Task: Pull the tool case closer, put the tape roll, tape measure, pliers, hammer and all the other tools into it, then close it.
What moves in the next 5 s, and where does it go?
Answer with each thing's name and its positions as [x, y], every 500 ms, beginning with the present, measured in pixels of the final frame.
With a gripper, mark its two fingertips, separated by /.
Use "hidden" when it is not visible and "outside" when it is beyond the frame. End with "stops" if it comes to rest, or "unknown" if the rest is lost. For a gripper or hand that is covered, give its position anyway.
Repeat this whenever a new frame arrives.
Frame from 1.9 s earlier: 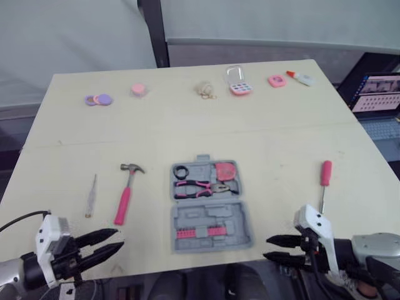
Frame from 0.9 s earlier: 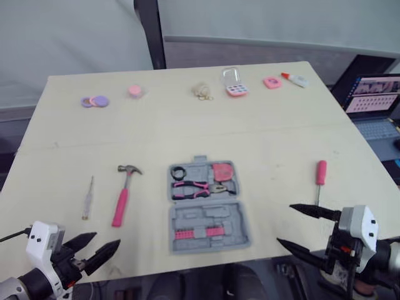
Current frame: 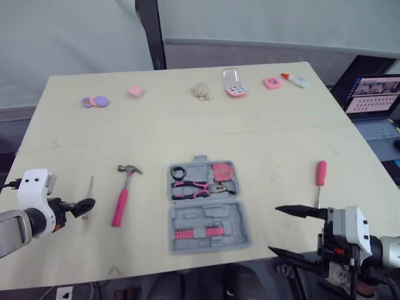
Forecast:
clear voltage tester screwdriver: [88, 200] [88, 200] [89, 200] [89, 196] [88, 189] [130, 191] [170, 198] [186, 202] [197, 205] [202, 206] [203, 207]
left gripper: [79, 204]/[95, 201] [81, 205]/[106, 202] [82, 201]/[106, 199] [83, 196]/[102, 195] [85, 188]/[94, 188] [129, 190]/[133, 193] [173, 195]/[175, 200] [186, 200]/[187, 205] [194, 203]/[195, 208] [200, 203]/[200, 208] [201, 204]/[201, 209]
right gripper: [274, 208]/[267, 247] [273, 206]/[264, 244] [275, 206]/[265, 244] [278, 206]/[268, 243] [282, 205]/[272, 240] [283, 204]/[272, 238] [284, 205]/[272, 239] [285, 209]/[273, 243] stops

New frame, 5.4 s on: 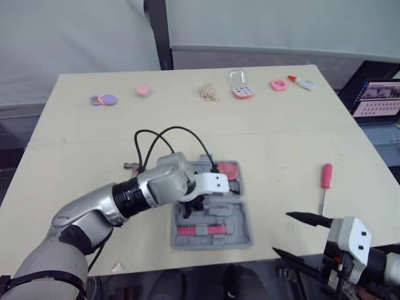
pink-handled hammer: [129, 192] [129, 192] [129, 192] [129, 192] [129, 192] [129, 192] [129, 192] [129, 193] [131, 194] [130, 196] [123, 199]
gray tool case: [211, 204] [211, 204] [209, 201] [208, 199] [208, 199] [208, 199] [208, 199] [208, 200] [209, 201] [208, 203] [202, 203]
left gripper: [201, 205]/[201, 210] [202, 204]/[201, 210] [205, 195]/[205, 209] [206, 189]/[207, 199] [202, 189]/[203, 192] [204, 191]/[205, 194] [204, 196]/[205, 199] [204, 198]/[205, 200] [204, 199]/[206, 202] [203, 201]/[205, 204] [144, 184]/[146, 186]
right gripper: [286, 213]/[272, 247] [285, 215]/[271, 249] [285, 215]/[271, 249] [285, 214]/[271, 249] [286, 214]/[272, 248] [288, 214]/[273, 247] [289, 214]/[274, 248] [290, 213]/[275, 247] [292, 212]/[277, 246] [292, 211]/[277, 244] [288, 203]/[274, 235]

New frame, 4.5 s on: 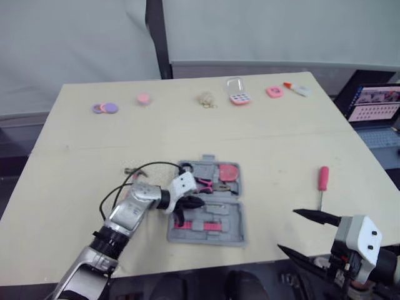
pink-handled hammer: [130, 196] [123, 199] [128, 196] [128, 196] [127, 197] [125, 197] [127, 195] [128, 195] [130, 193] stops
left gripper: [203, 201]/[205, 204] [144, 184]/[146, 186] [91, 235]/[108, 246] [84, 228]/[110, 239] [103, 189]/[128, 196] [121, 173]/[145, 174] [120, 183]/[142, 184] [125, 182]/[146, 182] [128, 179]/[144, 179] [129, 179]/[137, 179] [130, 176]/[138, 177]
right gripper: [292, 211]/[277, 244] [288, 203]/[274, 235] [282, 216]/[270, 248] [281, 218]/[270, 251] [282, 210]/[271, 244] [283, 208]/[272, 242] [285, 209]/[274, 243] [288, 211]/[275, 244] stops

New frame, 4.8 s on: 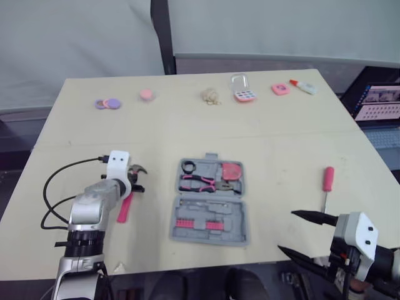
pink-handled hammer: [129, 193] [127, 188] [130, 185] [143, 185] [166, 184] [169, 190] [173, 189] [188, 198] [201, 206] [208, 209] [209, 211]
left gripper: [129, 179]/[137, 179] [132, 171]/[139, 173] [143, 169]/[149, 173] [167, 175]/[169, 180] [189, 180]/[191, 185] [193, 186]/[195, 192] [199, 187]/[199, 193] [213, 198]/[213, 203] [225, 205]/[225, 211] [231, 209]/[231, 215] [231, 211]/[231, 216]
right gripper: [291, 212]/[277, 246] [288, 208]/[276, 242] [286, 206]/[274, 239] [283, 204]/[272, 238] [285, 211]/[273, 244] [286, 212]/[275, 246] [283, 205]/[273, 239] [283, 214]/[273, 248] [285, 219]/[276, 253] [288, 220]/[278, 253] [288, 222]/[277, 255]

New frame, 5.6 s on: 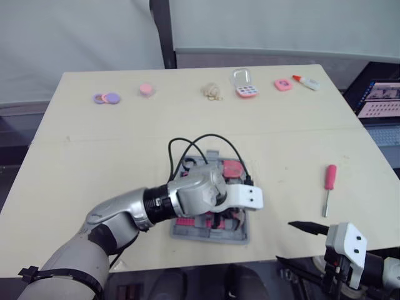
left gripper: [231, 211]/[230, 217] [232, 208]/[230, 223] [236, 196]/[236, 212] [226, 185]/[227, 188] [215, 202]/[216, 205] [209, 208]/[210, 210] [206, 211]/[207, 213] [206, 213]/[207, 216] [207, 214]/[208, 217] [208, 211]/[209, 214] [209, 208]/[210, 211]
right gripper: [288, 223]/[276, 256] [287, 222]/[275, 256] [284, 219]/[272, 253] [285, 221]/[273, 254] [286, 216]/[274, 249] [286, 215]/[274, 248] [287, 214]/[276, 248] [290, 215]/[278, 248] [290, 216]/[279, 249] [288, 215]/[277, 248] [287, 213]/[275, 246]

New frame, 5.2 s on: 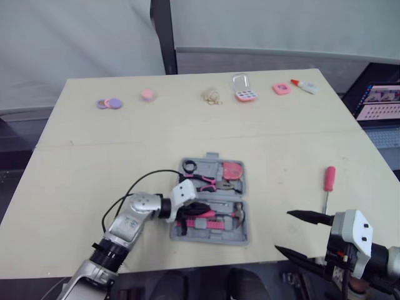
clear voltage tester screwdriver: [204, 203] [205, 205] [205, 206] [203, 206] [200, 204] [199, 204] [199, 204] [199, 204] stops
gray tool case: [211, 201] [211, 202] [212, 204] [209, 203] [207, 202] [206, 202] [206, 201] [206, 201] [204, 201] stops
left gripper: [209, 207]/[211, 209] [211, 208]/[212, 211] [212, 211]/[213, 213] [185, 214]/[187, 217] [151, 217]/[153, 221] [123, 227]/[131, 246] [115, 230]/[127, 262] [125, 218]/[134, 252] [131, 210]/[140, 243] [136, 210]/[147, 243] [138, 210]/[149, 244]
right gripper: [286, 212]/[274, 246] [288, 212]/[276, 246] [290, 213]/[277, 246] [287, 211]/[275, 242] [284, 208]/[271, 238] [281, 211]/[269, 240] [290, 211]/[275, 236] [317, 199]/[295, 215] [347, 174]/[322, 179] [343, 169]/[322, 169] [331, 171]/[311, 171]

